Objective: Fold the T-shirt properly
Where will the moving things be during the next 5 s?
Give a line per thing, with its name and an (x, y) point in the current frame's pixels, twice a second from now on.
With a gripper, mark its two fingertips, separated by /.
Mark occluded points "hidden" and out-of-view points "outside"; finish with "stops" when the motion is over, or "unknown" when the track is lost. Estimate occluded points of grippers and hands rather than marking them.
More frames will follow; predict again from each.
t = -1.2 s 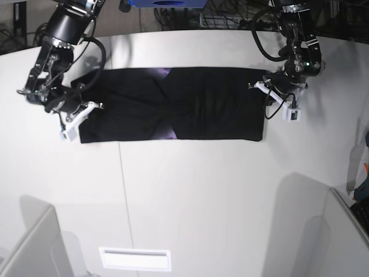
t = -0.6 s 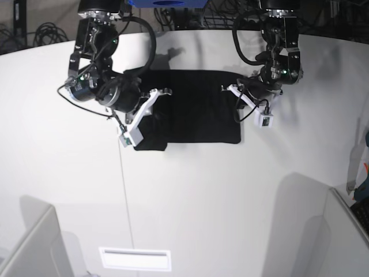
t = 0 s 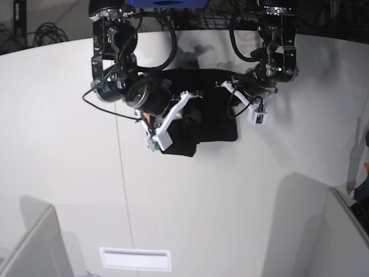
black T-shirt with sun print: (193, 109) (195, 109) (195, 109) (195, 108) (195, 108) (196, 107) (198, 106) (199, 104) (199, 104) (199, 104) (202, 103)
robot's left gripper: (227, 104)/(227, 104) (245, 104)/(245, 104) (295, 76)/(295, 76) (305, 74)/(305, 74) (306, 74)/(306, 74) (306, 74)/(306, 74) (325, 77)/(325, 77) (296, 85)/(296, 85) (265, 104)/(242, 103) (235, 112)/(221, 113) (216, 115)/(213, 114)
robot's right gripper: (196, 125)/(193, 125) (208, 125)/(205, 125) (207, 127)/(205, 127) (213, 123)/(210, 123) (210, 125)/(208, 125) (233, 121)/(215, 120) (272, 102)/(253, 109) (191, 130)/(191, 130) (156, 125)/(156, 125) (142, 125)/(141, 125) (112, 116)/(111, 116)

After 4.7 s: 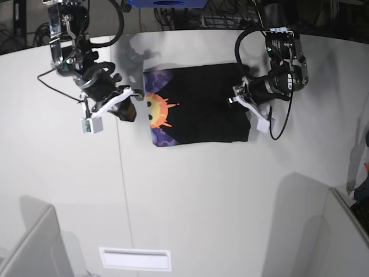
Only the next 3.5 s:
black T-shirt with sun print: (198, 104) (204, 101) (199, 99) (184, 99) (184, 99) (183, 103) stops
robot's left gripper: (223, 110)/(220, 111) (226, 121)/(222, 119) (197, 126)/(195, 121) (180, 125)/(179, 120) (180, 126)/(179, 121) (184, 147)/(178, 123) (224, 143)/(224, 143) (266, 26)/(266, 26)
robot's right gripper: (130, 124)/(130, 124) (95, 106)/(95, 106) (79, 84)/(79, 84) (81, 78)/(80, 78) (81, 78)/(80, 78) (81, 78)/(81, 78) (80, 60)/(80, 60) outside

